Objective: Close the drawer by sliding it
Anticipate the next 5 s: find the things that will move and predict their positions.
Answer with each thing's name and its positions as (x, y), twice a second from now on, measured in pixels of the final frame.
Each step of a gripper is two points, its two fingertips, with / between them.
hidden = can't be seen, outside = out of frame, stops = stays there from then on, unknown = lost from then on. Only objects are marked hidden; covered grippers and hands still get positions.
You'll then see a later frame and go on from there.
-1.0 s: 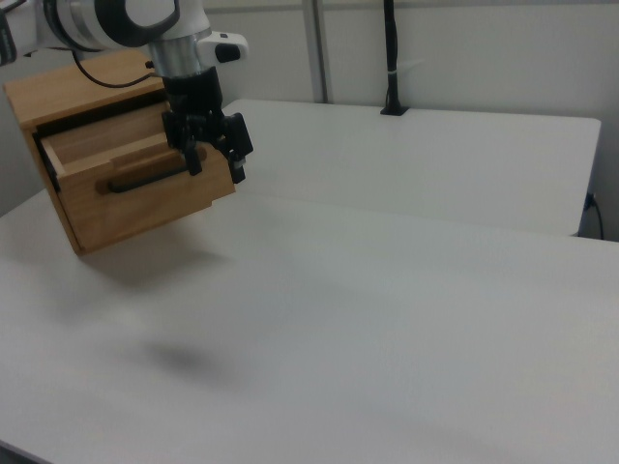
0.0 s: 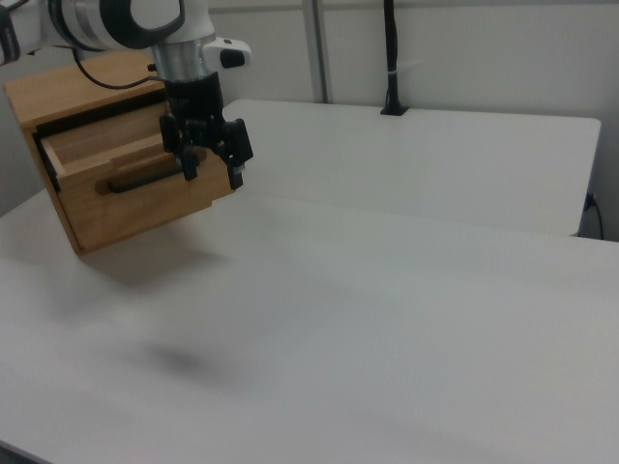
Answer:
wooden drawer with black handle: (137, 171) (137, 171) (137, 171) (137, 171) (136, 170) (131, 163) (123, 152) (116, 142) stops
gripper: (243, 205)/(201, 196) (240, 205)/(201, 203) (203, 212)/(196, 213) (183, 218)/(180, 218) (170, 207)/(169, 207) (166, 194)/(165, 194) (151, 178)/(150, 178) (149, 172)/(149, 172) (138, 177)/(138, 177) (142, 178)/(142, 178) (150, 195)/(146, 196)

